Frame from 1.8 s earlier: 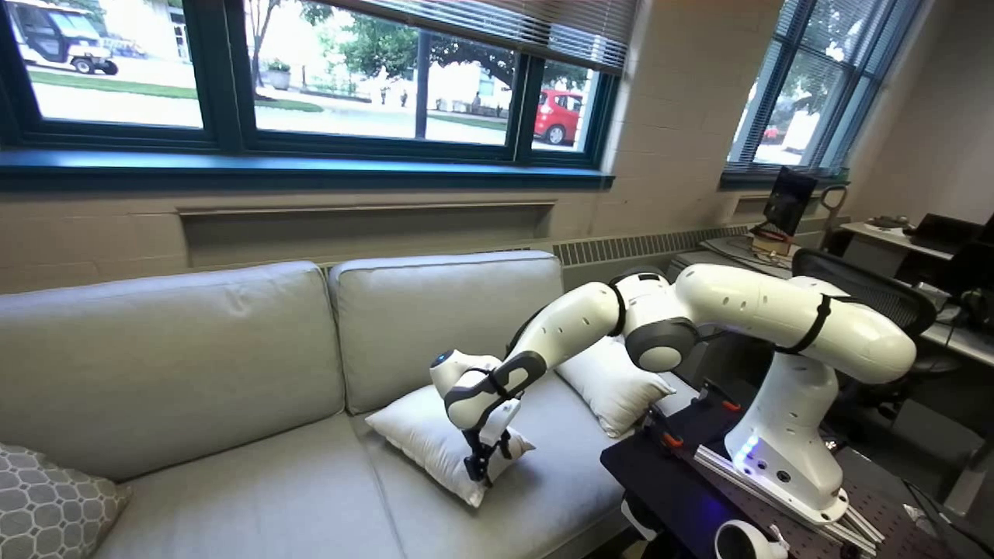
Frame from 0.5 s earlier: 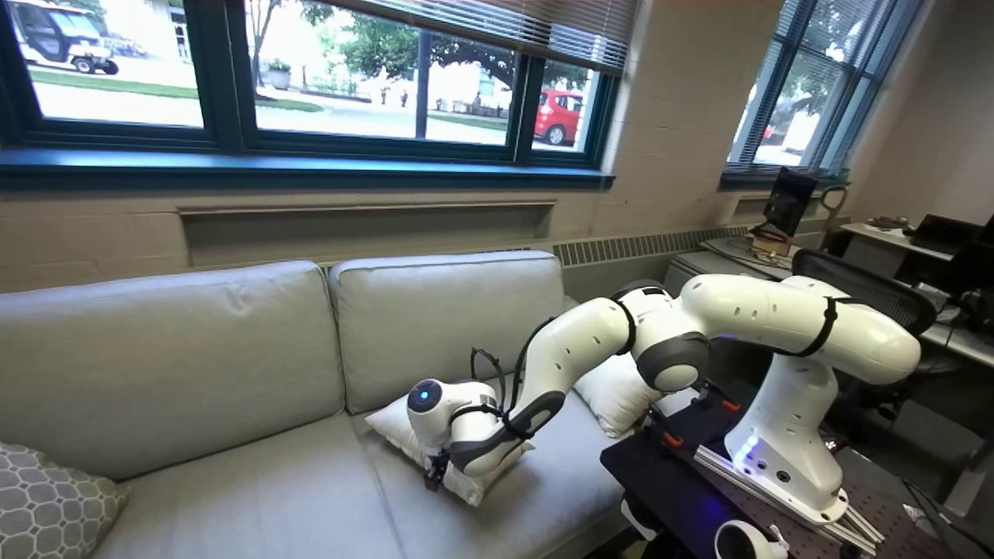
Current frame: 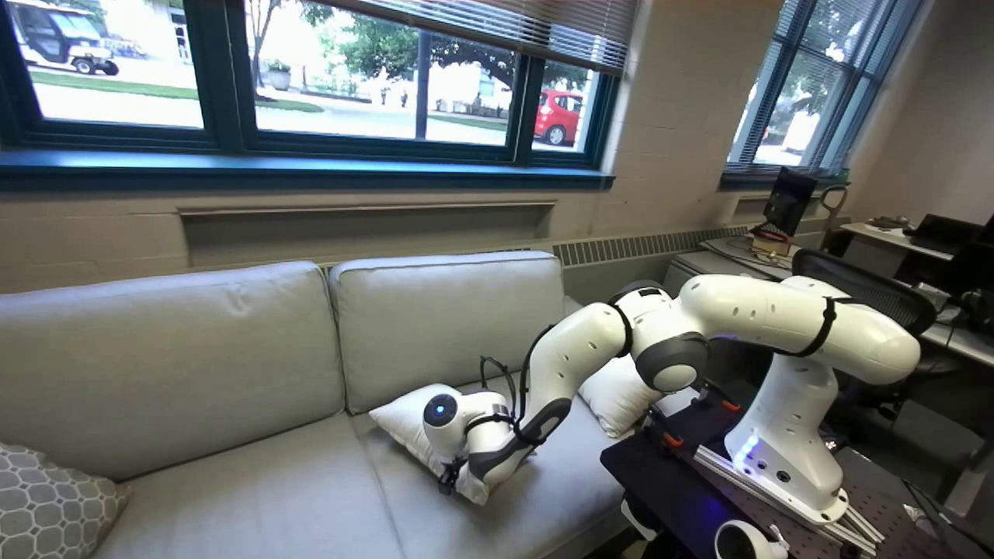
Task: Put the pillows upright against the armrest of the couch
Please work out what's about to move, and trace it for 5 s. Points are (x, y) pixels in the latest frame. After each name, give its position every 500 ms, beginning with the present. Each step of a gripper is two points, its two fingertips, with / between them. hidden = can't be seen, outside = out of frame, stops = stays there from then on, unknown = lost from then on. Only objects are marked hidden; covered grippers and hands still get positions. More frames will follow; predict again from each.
white pleated pillow: (452, 438) (456, 432) (462, 418) (466, 403) (466, 393) (479, 388) (495, 388) stops
gripper: (465, 450)/(451, 481) (474, 441)/(461, 472) (488, 423)/(482, 438) (485, 404)/(485, 404) (482, 372)/(481, 373) (505, 372)/(503, 372) (543, 364)/(542, 363) (556, 342)/(555, 342) (529, 352)/(516, 349) (524, 357)/(501, 352) (490, 379)/(461, 370)

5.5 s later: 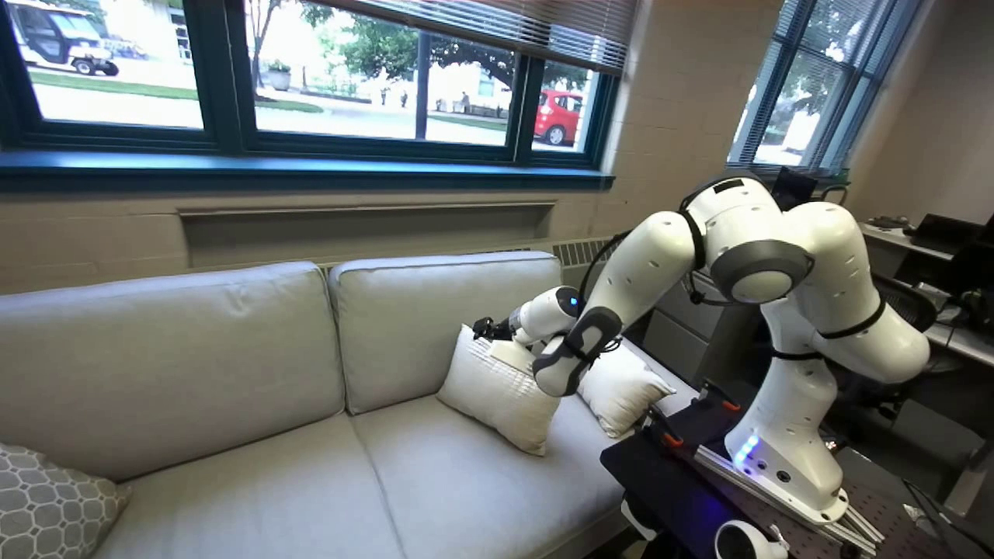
gripper: (502, 349)/(475, 335) (516, 330)/(496, 307) (519, 336)/(504, 309) (511, 338)/(498, 310) (507, 323)/(503, 295) (526, 320)/(529, 296) (527, 329)/(536, 312) (526, 346)/(539, 337) (531, 354)/(546, 353) (522, 317)/(536, 320) (498, 337)/(510, 337)

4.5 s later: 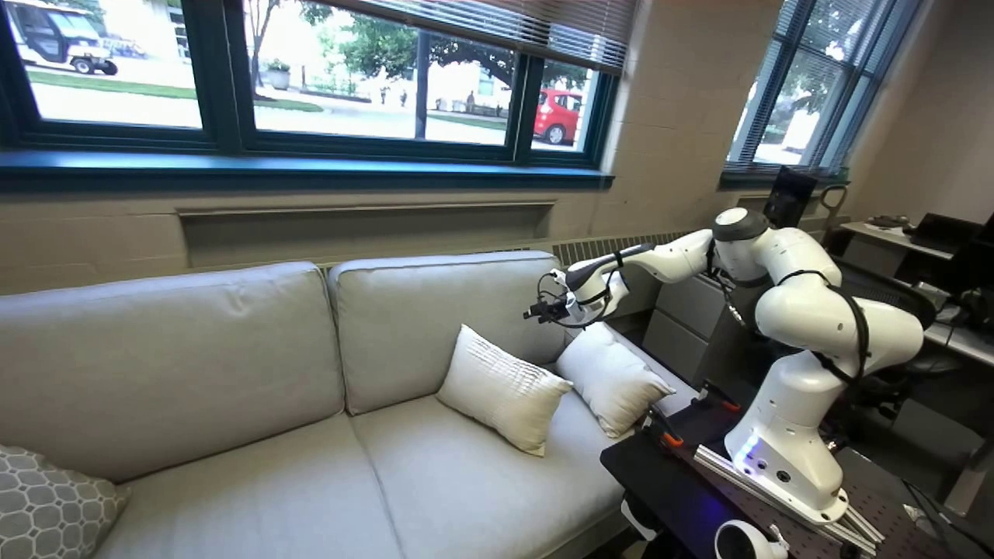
white pleated pillow: (500, 388) (500, 388) (500, 388) (500, 388) (500, 388) (500, 388) (500, 389) (500, 390) (499, 390) (510, 380) (529, 363)
gripper: (523, 318)/(537, 322) (499, 334)/(511, 335) (500, 370)/(512, 364) (516, 379)/(528, 367) (531, 366)/(541, 350) (533, 366)/(543, 351) (526, 373)/(537, 360) (523, 386)/(532, 375) (521, 381)/(525, 376) (534, 364)/(535, 363) (549, 335)/(551, 334)

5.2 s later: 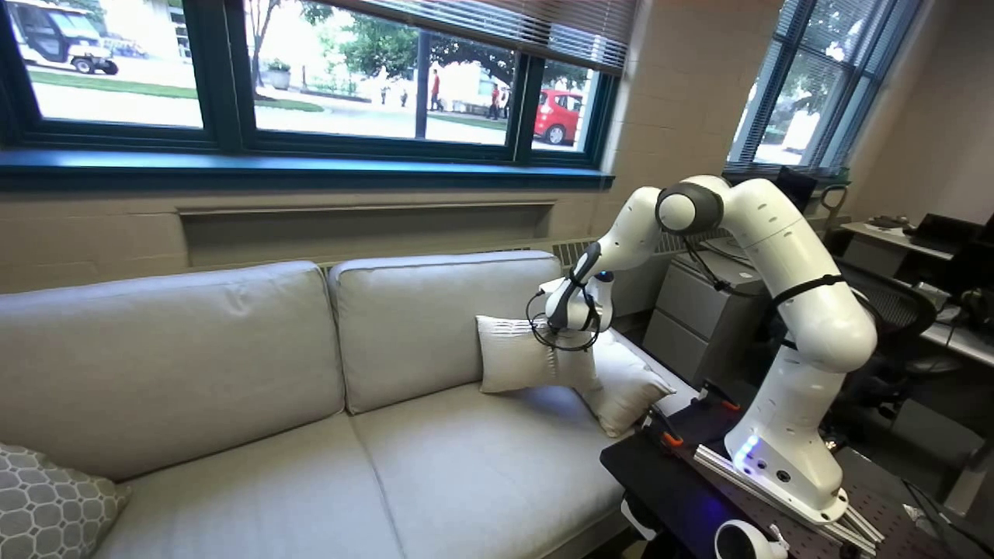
white pleated pillow: (537, 356) (552, 366) (573, 380) (581, 382) (585, 372) (583, 373) (565, 370) (560, 359) (566, 346) (570, 337) (574, 332)
gripper: (553, 331)/(555, 330) (561, 344)/(563, 344) (579, 356)/(581, 355) (586, 359)/(589, 358) (596, 340)/(598, 339) (587, 348)/(589, 347) (567, 353)/(570, 352) (560, 343)/(563, 343) (572, 327)/(574, 327) (574, 305)/(576, 305) (579, 285)/(581, 285)

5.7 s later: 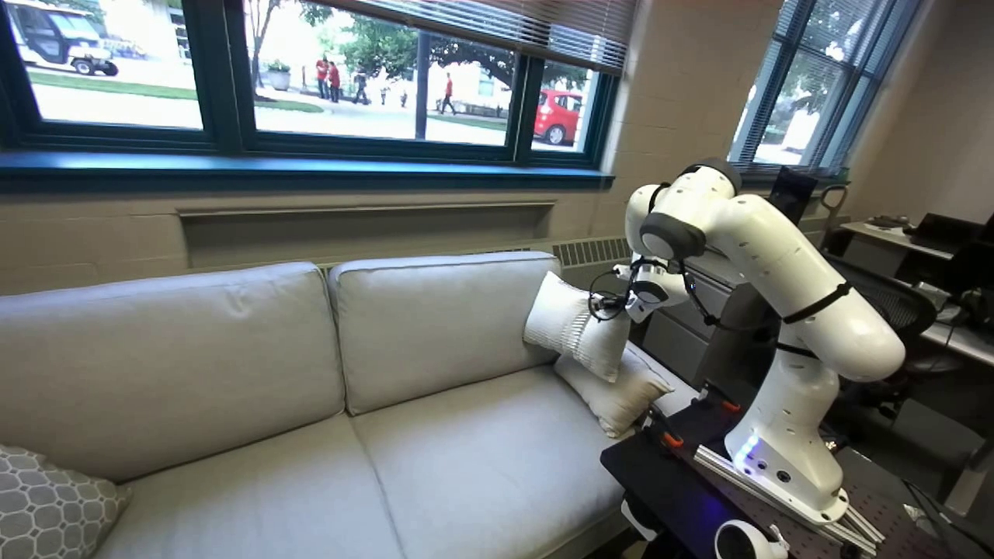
white pleated pillow: (578, 325) (575, 343) (573, 349) (571, 351) (570, 354) (568, 354) (523, 358) (518, 364) (533, 371) (547, 378) (576, 376)
gripper: (594, 306)/(596, 306) (593, 336)/(595, 337) (584, 347)/(585, 348) (586, 348)/(587, 348) (581, 356)/(583, 357) (583, 355)/(584, 356) (531, 343)/(532, 344) (518, 335)/(519, 337) (537, 342)/(538, 343) (556, 355)/(557, 356) (601, 356)/(603, 355)

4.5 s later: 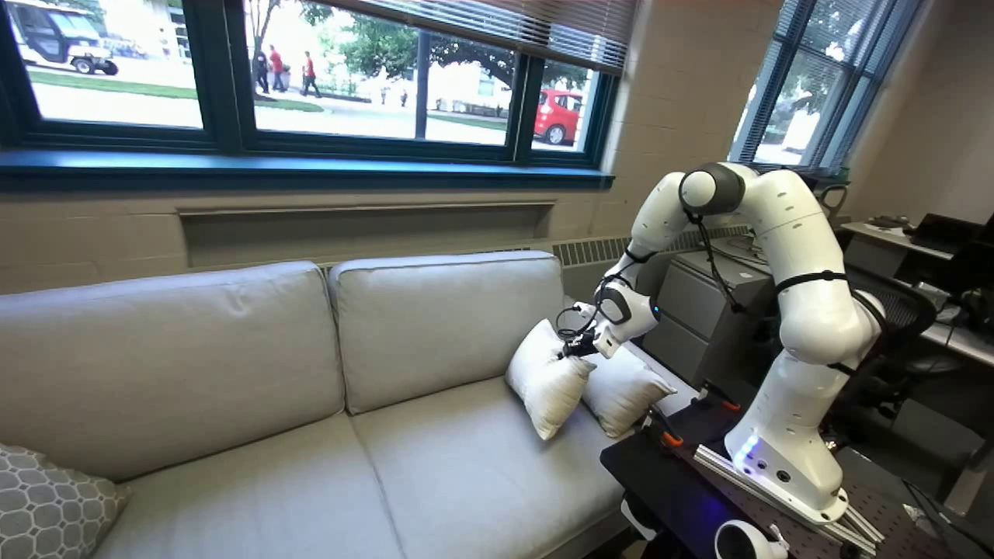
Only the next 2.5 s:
white pleated pillow: (548, 379) (578, 375) (582, 378) (578, 384) stops
gripper: (558, 357)/(560, 357) (603, 355)/(604, 354) (600, 353)/(605, 350) (592, 352)/(605, 343) (595, 337)/(611, 327) (584, 301)/(600, 290)

